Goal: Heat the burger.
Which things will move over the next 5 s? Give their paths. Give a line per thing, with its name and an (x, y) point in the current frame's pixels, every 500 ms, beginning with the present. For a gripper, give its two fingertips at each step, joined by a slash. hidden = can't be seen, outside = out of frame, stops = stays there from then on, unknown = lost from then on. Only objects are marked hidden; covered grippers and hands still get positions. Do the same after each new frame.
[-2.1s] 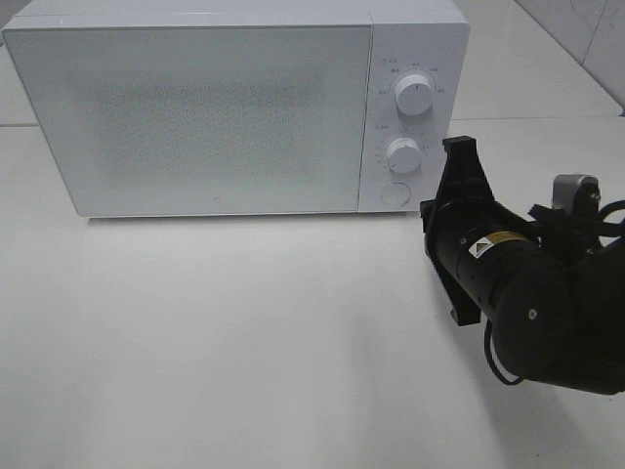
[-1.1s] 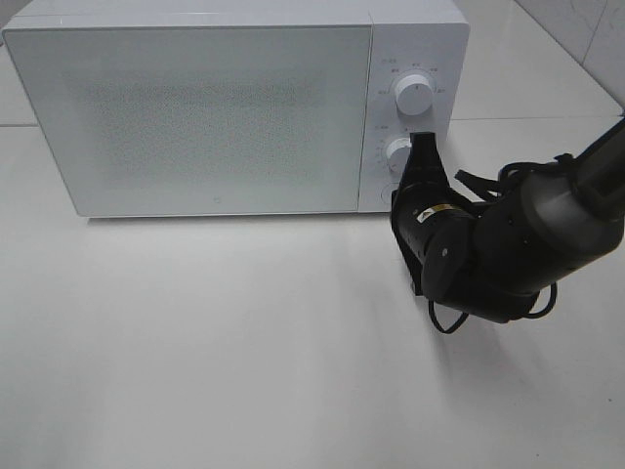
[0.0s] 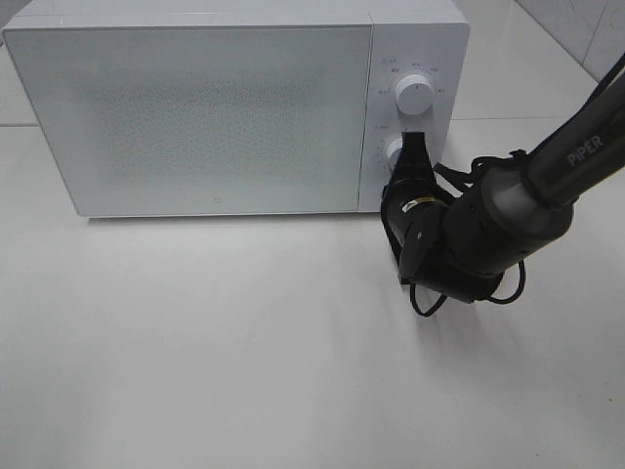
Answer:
white microwave door: (200, 121) (190, 141) (180, 160) (159, 184) (97, 220) (61, 233) stops
right gripper: (394, 191)/(394, 201) (393, 191)/(393, 201) (392, 190)/(392, 200) (392, 190)/(392, 199) (392, 193)/(392, 202) (386, 205)/(387, 215) (370, 211)/(375, 218) (348, 247)/(359, 242) (348, 256)/(362, 242) (373, 242)/(385, 217) (344, 229)/(360, 206)

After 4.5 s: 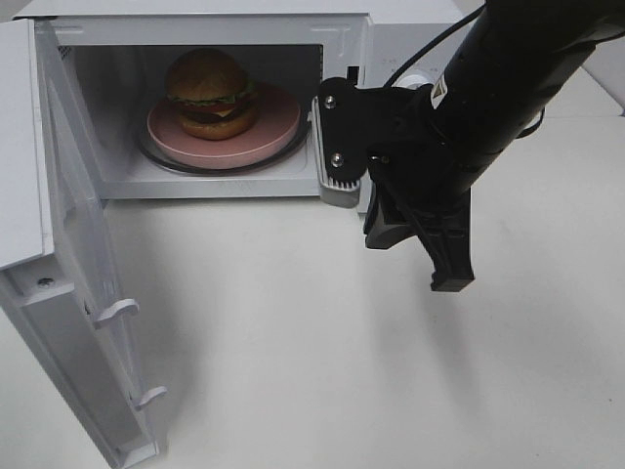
burger: (211, 95) (211, 95) (211, 95) (211, 95) (211, 95) (211, 95) (211, 95) (211, 96) (213, 101) (210, 111) (207, 123)
pink plate: (224, 125) (224, 125) (224, 125) (224, 125) (224, 125) (224, 125) (224, 125) (225, 127) (227, 130) (225, 140) (223, 151)
right gripper: (373, 242)/(385, 217) (344, 229)/(360, 206) (314, 215)/(335, 196) (286, 205)/(302, 180) (262, 201)/(272, 167) (249, 202)/(255, 160) (246, 199)/(249, 155) (245, 191)/(248, 155) (246, 178)/(248, 161) (245, 185)/(247, 171) (245, 197)/(246, 183)

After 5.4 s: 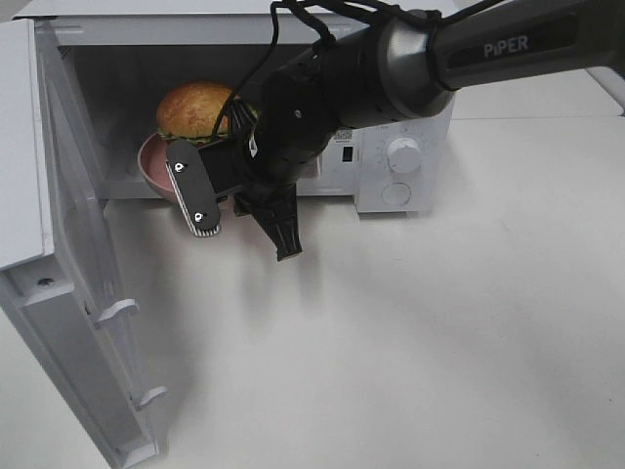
burger: (205, 132) (190, 150) (194, 162) (220, 169) (260, 179) (307, 193) (371, 223) (479, 205) (587, 194) hidden hidden
pink plate: (221, 159) (210, 179) (217, 191) (243, 198) (284, 211) (332, 232) (398, 266) (500, 252) (600, 238) (623, 223) hidden
right gripper: (244, 205)/(245, 191) (241, 224)/(242, 210) (254, 236)/(255, 223) (289, 240)/(289, 227) (338, 254)/(337, 241) (392, 279)/(389, 265) (447, 340)/(441, 327) (563, 312)/(558, 298) (618, 290)/(617, 275) (623, 284)/(623, 270) (623, 339)/(623, 326)

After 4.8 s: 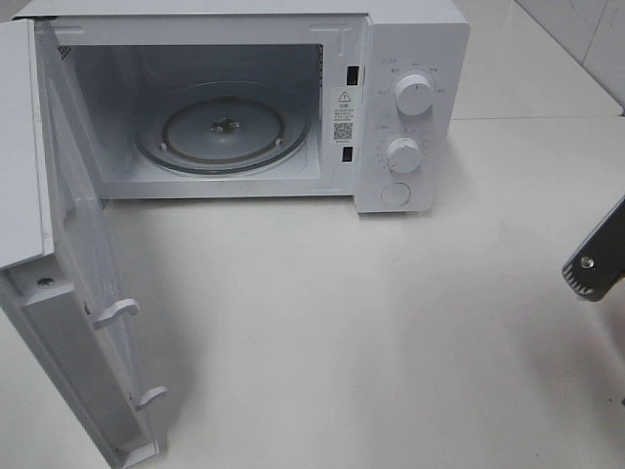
right gripper: (623, 327)/(623, 313) (623, 363)/(623, 352) (616, 365)/(622, 354) (607, 367)/(618, 356) (598, 369)/(615, 358) (563, 373)/(610, 343) (591, 350)/(618, 325) (623, 342)/(623, 318) outside outside outside

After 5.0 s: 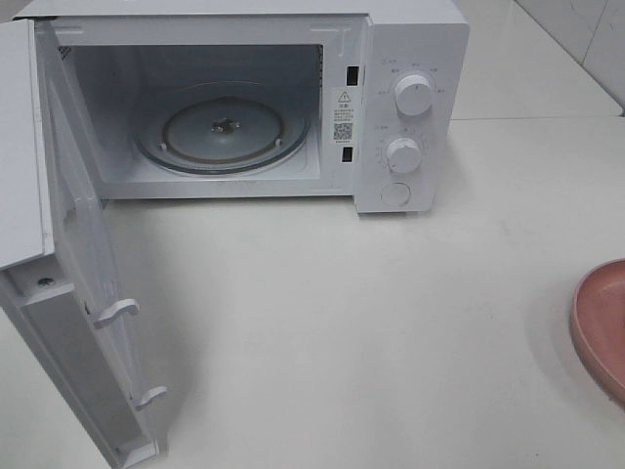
white microwave door: (61, 233) (61, 233) (61, 233) (61, 233) (61, 233) (61, 233) (61, 233) (61, 233) (61, 233) (61, 233) (91, 215)

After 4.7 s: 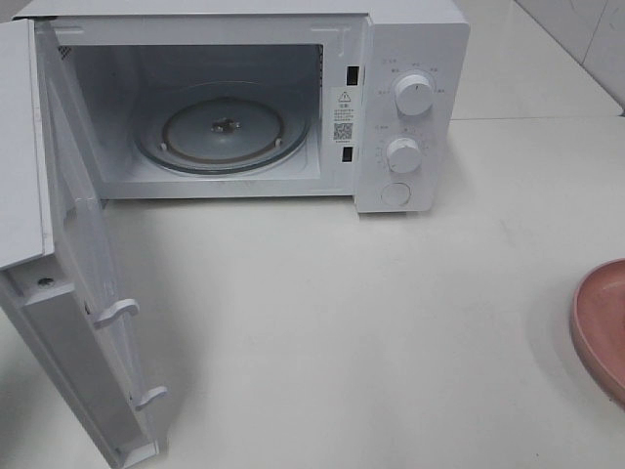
white microwave door: (61, 233) (111, 204) (161, 175) (190, 145) (197, 128) (199, 124) stops
left gripper: outside outside (128, 159)/(132, 168) (157, 138)/(163, 145) (208, 106)/(215, 111) (245, 95)/(253, 101) (275, 104)/(283, 109) (305, 113)/(312, 118) (239, 160)/(276, 170) (149, 215)/(224, 234) (96, 248)/(192, 273)

